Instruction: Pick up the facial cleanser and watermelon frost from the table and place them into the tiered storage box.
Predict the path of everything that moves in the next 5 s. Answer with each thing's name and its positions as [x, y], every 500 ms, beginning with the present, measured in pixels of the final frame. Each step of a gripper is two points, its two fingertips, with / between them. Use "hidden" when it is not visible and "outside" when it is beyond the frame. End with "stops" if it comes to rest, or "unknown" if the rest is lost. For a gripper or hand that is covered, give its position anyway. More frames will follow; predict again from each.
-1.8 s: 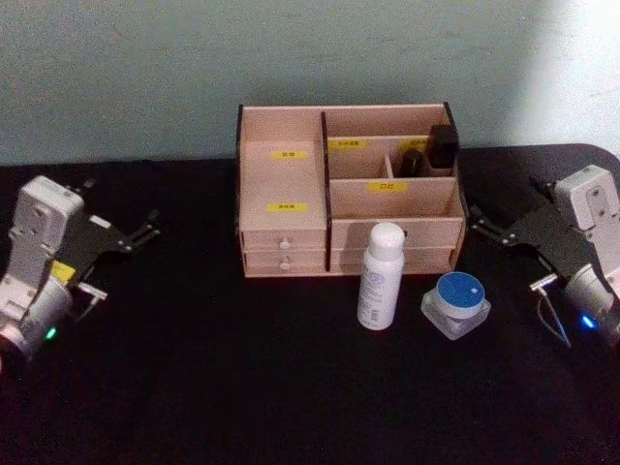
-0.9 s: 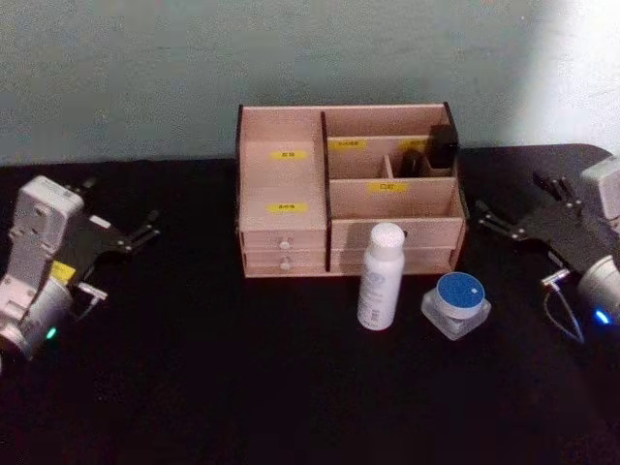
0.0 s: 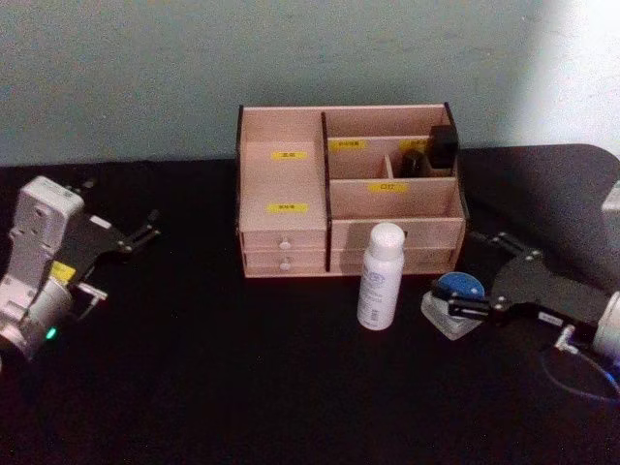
white facial cleanser bottle: [381, 277] [381, 277] [381, 277] [381, 277] [381, 277] [381, 277] [383, 262] [387, 220] [389, 146] [383, 129] [377, 130]
robot's right gripper: [436, 283]/[472, 237] [403, 302]/[432, 255] [381, 296]/[408, 251] [368, 289]/[395, 246] [369, 288]/[394, 247] [373, 279]/[389, 254] [372, 279]/[388, 253] [383, 212]/[401, 188] [382, 140]/[404, 118] [375, 117]/[398, 98] [370, 117]/[392, 99]

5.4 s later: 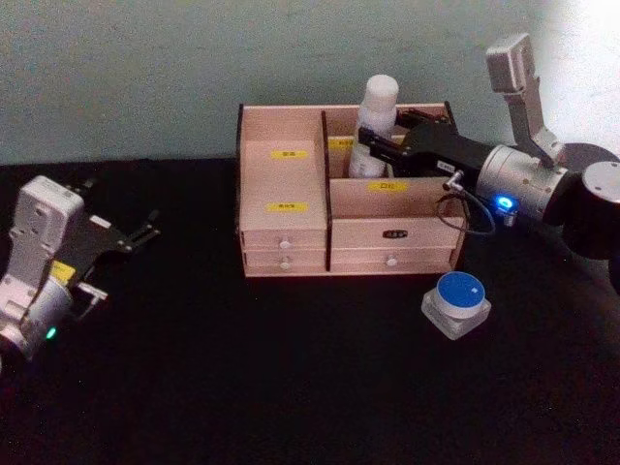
white facial cleanser bottle: [373, 131] [371, 141] [369, 148] stops
robot's right gripper: [364, 131]/[386, 113] [361, 145]/[383, 127] [362, 143]/[383, 125] [356, 149]/[390, 120] [369, 137]/[406, 105] [424, 169]/[463, 135] [462, 269]/[498, 232] [462, 306]/[498, 269] [450, 312]/[484, 273] [446, 310]/[480, 272] [444, 311]/[478, 274]

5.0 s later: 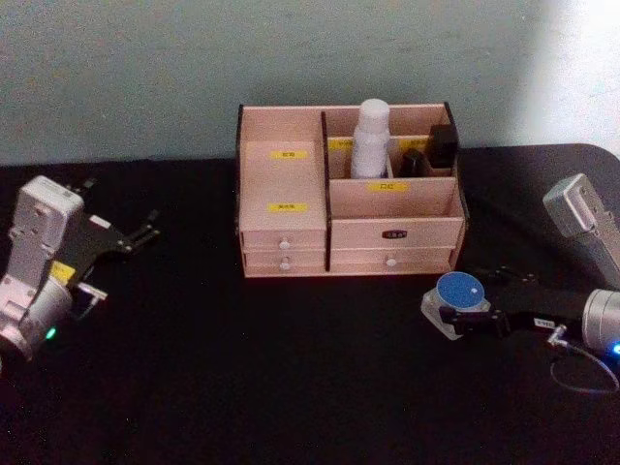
clear cream jar with blue lid: [456, 305] [456, 305] [455, 306] [438, 296] [418, 283] [368, 221] [328, 183] [296, 177] [281, 175] stops
robot's right gripper: [444, 311]/[478, 274] [445, 310]/[479, 274] [448, 305]/[473, 279] [448, 305]/[472, 279] [420, 285]/[440, 257] [369, 222]/[389, 191] [323, 181]/[343, 150] [291, 176]/[311, 146] [274, 175]/[293, 147] stops

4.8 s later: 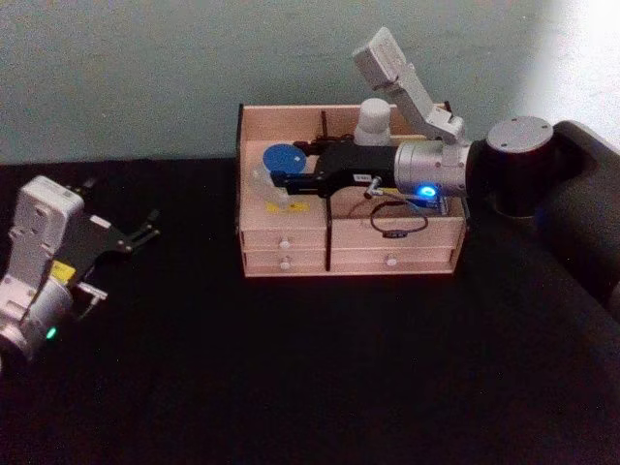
robot's right gripper: [275, 174]/[295, 147] [272, 179]/[299, 144] [274, 171]/[303, 132] [304, 164]/[335, 121] [407, 184]/[444, 147] [506, 159]/[566, 135] [502, 201]/[560, 182] stops

